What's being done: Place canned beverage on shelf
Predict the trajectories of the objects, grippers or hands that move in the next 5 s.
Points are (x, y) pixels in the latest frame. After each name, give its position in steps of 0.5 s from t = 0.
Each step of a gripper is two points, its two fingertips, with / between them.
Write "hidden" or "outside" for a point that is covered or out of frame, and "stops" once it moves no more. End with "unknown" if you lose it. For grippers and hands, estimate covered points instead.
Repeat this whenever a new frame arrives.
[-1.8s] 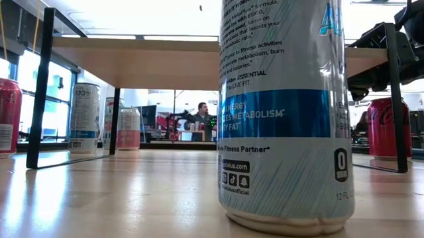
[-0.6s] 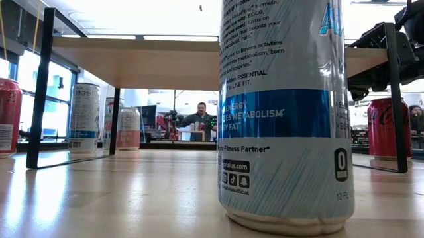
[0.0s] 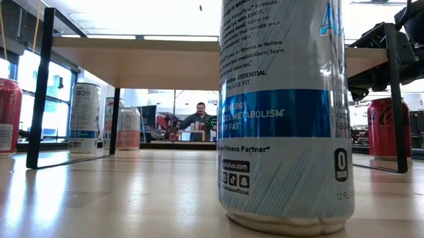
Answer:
white and blue Celsius can: (285, 109) (285, 109) (286, 108) (288, 106) (289, 107) (287, 106) (282, 79) hidden hidden hidden hidden

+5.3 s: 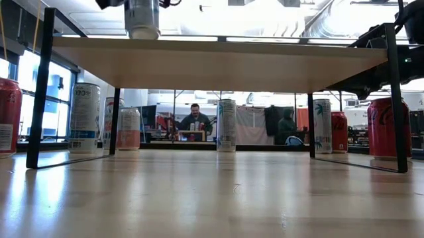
white and blue Celsius can: (142, 11) (147, 17) (150, 13) (138, 15) (138, 17) (136, 17) (135, 18) (135, 18) (136, 19) stops
right gripper: (314, 81)/(321, 85) (321, 69)/(327, 73) (321, 36)/(325, 40) outside outside outside outside outside outside outside outside

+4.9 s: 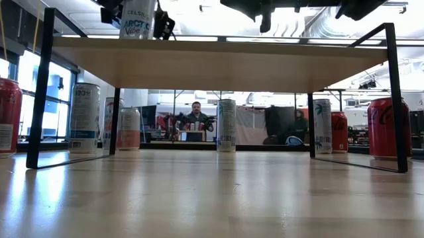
right gripper: outside outside outside outside outside outside outside (157, 25)/(169, 37) (146, 23)/(159, 38) (143, 28)/(159, 41) (140, 27)/(156, 41)

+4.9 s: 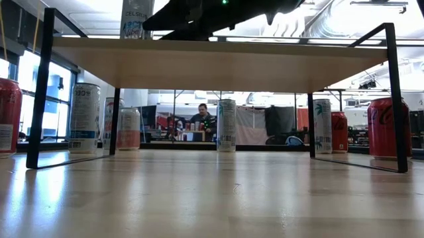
white and blue Celsius can: (136, 19) (134, 19) (132, 19) (132, 19) (132, 19) (131, 18) (129, 18) (126, 17) stops
right gripper: (142, 26)/(157, 40) (132, 33)/(153, 45) (127, 31)/(147, 44) (124, 34)/(143, 47) (124, 33)/(144, 46) (123, 31)/(142, 44) (122, 25)/(142, 40) (120, 6)/(138, 28) (120, 1)/(136, 21) (120, 0)/(135, 17) (118, 0)/(133, 14)

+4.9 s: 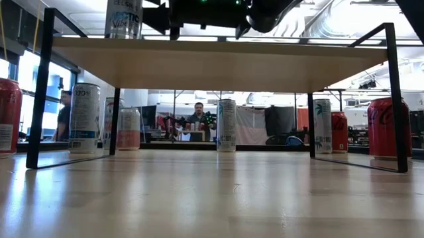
white and blue Celsius can: (123, 17) (121, 16) (121, 16) (122, 16) (132, 17) (135, 19) stops
right gripper: (118, 0)/(133, 15) (116, 0)/(131, 13) (116, 0)/(131, 12) (118, 0)/(132, 11) (121, 2)/(139, 15) (122, 5)/(141, 19) (122, 6)/(141, 20) (122, 3)/(141, 19) outside outside outside

